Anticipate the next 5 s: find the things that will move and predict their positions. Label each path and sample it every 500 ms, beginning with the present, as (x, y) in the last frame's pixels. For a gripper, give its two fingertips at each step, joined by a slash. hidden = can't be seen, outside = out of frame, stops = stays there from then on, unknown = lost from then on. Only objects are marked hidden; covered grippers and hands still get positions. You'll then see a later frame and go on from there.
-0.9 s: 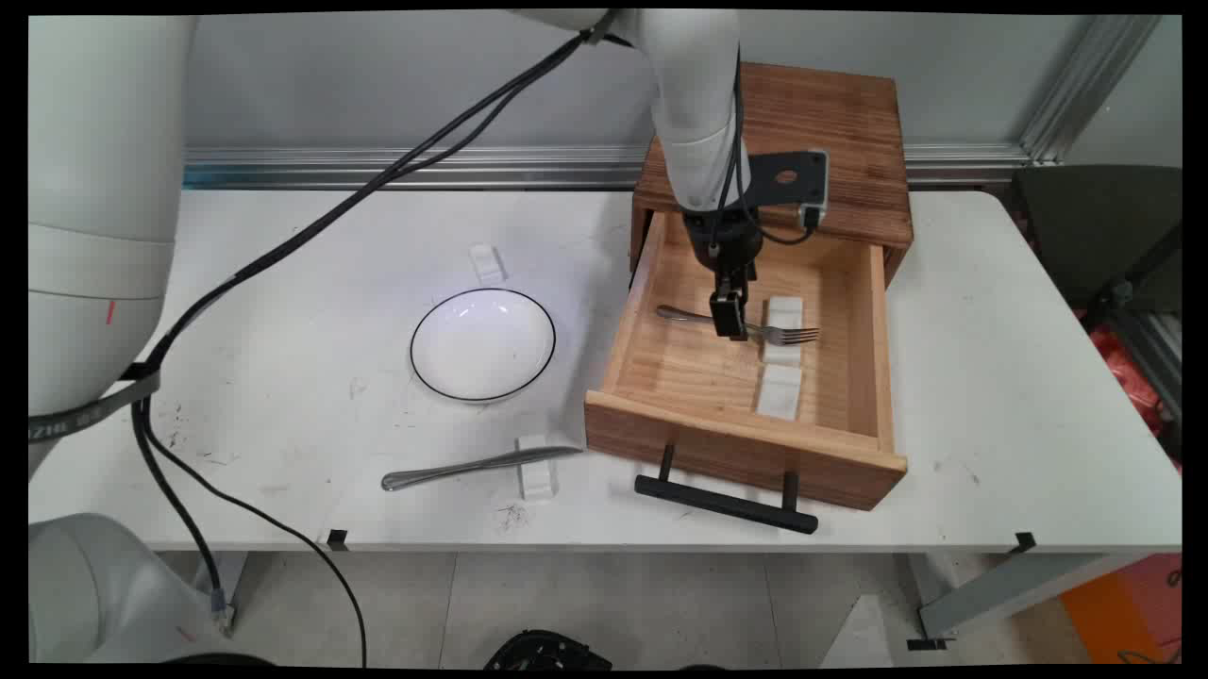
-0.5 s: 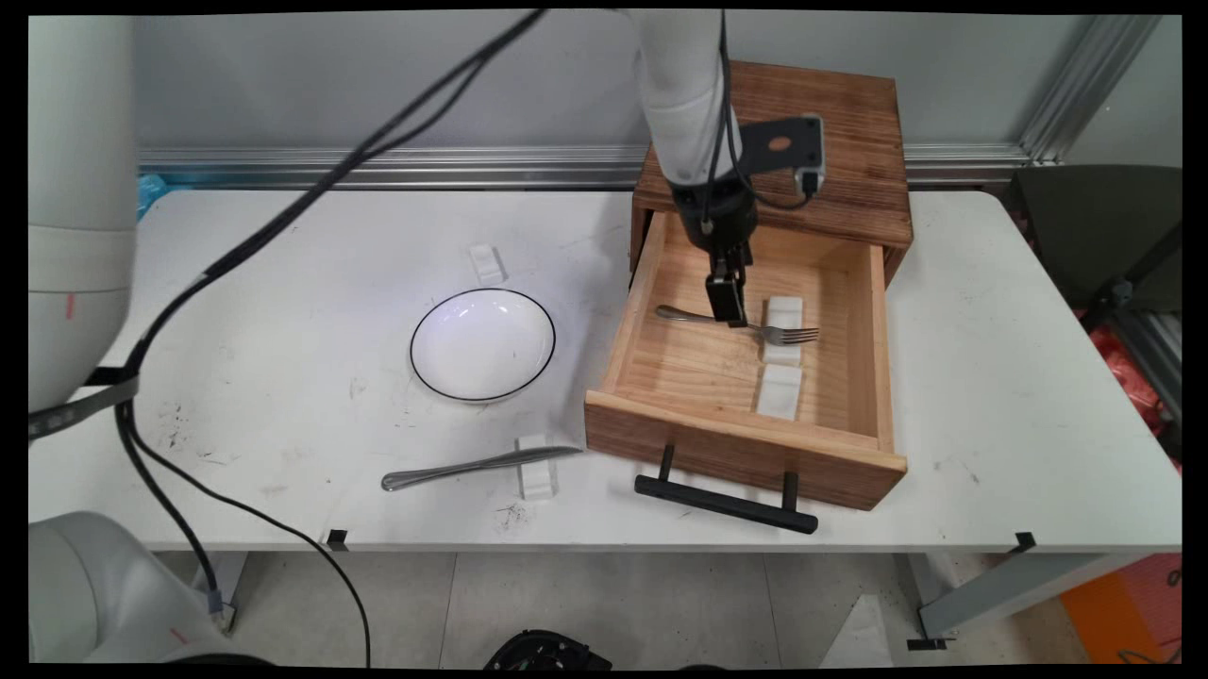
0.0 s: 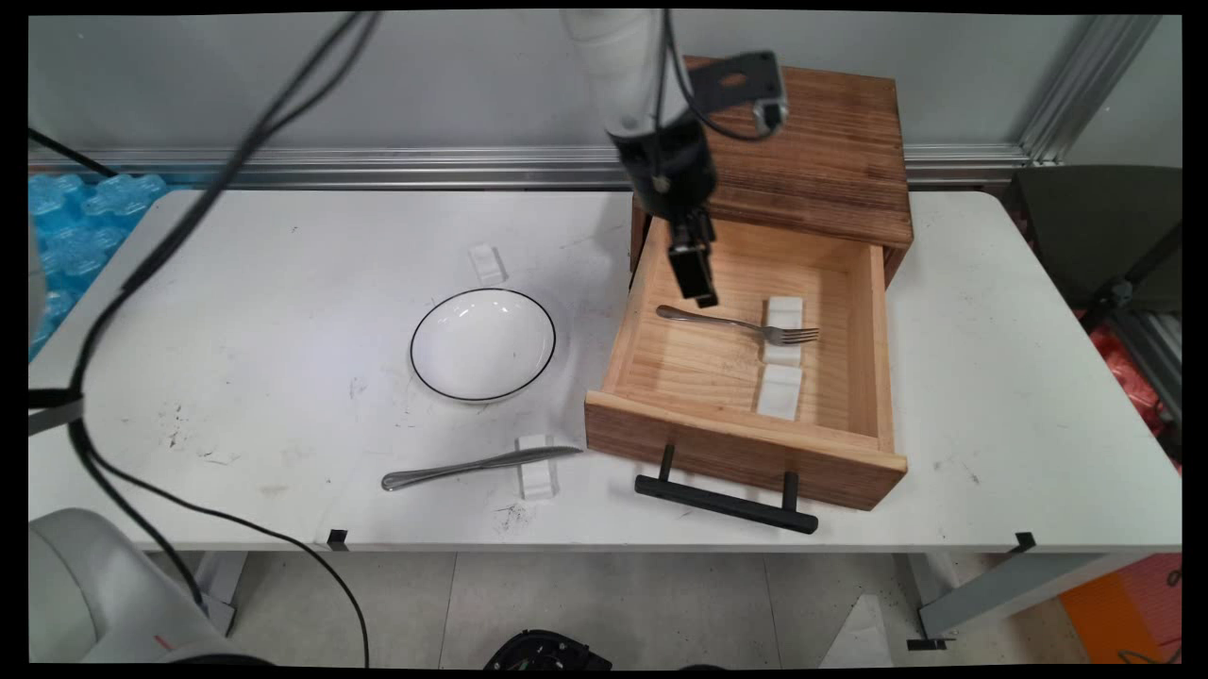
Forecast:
robot gripper: (708, 304)/(708, 249) (612, 291)/(609, 235) (525, 307)/(520, 247) (465, 350)/(456, 282) (441, 406)/(433, 332) (434, 450)/(429, 373) (439, 475)/(436, 398) (445, 489)/(442, 412) (450, 495)/(447, 420) (455, 485)/(453, 442) (458, 472)/(456, 461)

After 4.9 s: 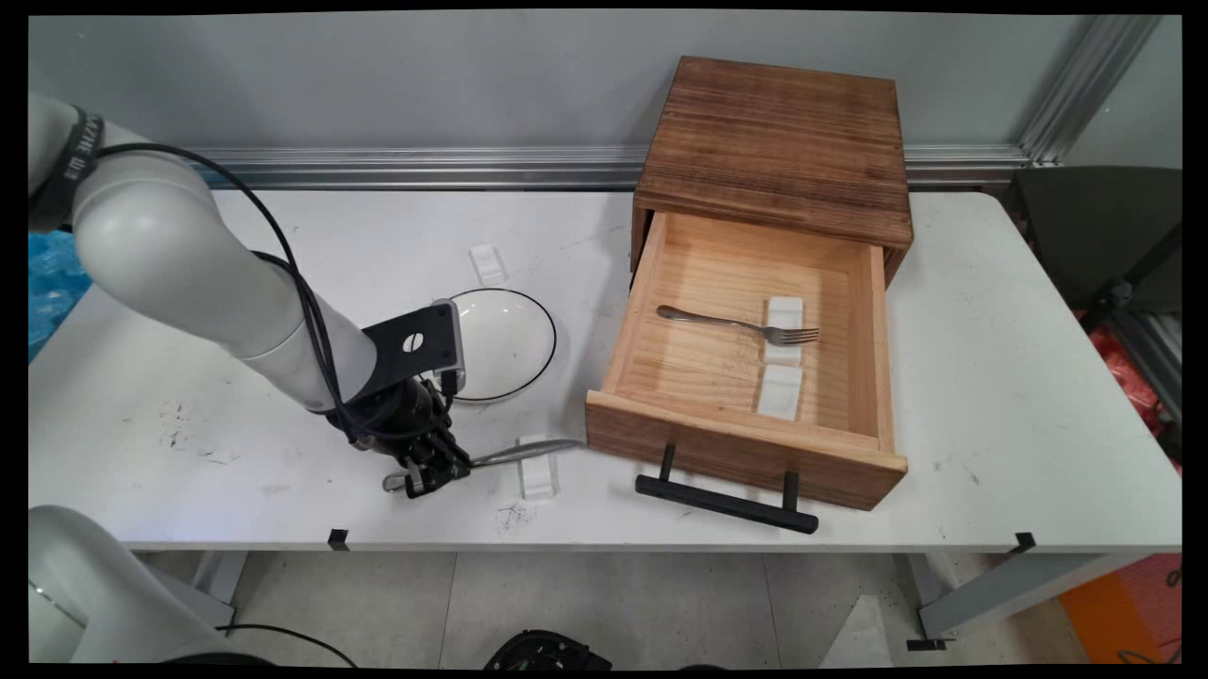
silver table knife: (481, 462) (480, 459) (455, 438) (428, 416) (443, 356) (532, 302) (649, 294) (719, 328) (745, 359) (751, 377) (755, 389)
robot gripper: (459, 473)/(457, 462) (457, 470)/(455, 459) (431, 449)/(429, 437) (404, 426)/(402, 415) (419, 367)/(417, 355) (504, 313)/(502, 300) (616, 304)/(615, 290) (687, 332)/(687, 319) (713, 359)/(713, 347) (719, 377)/(721, 366) (723, 389)/(725, 377)

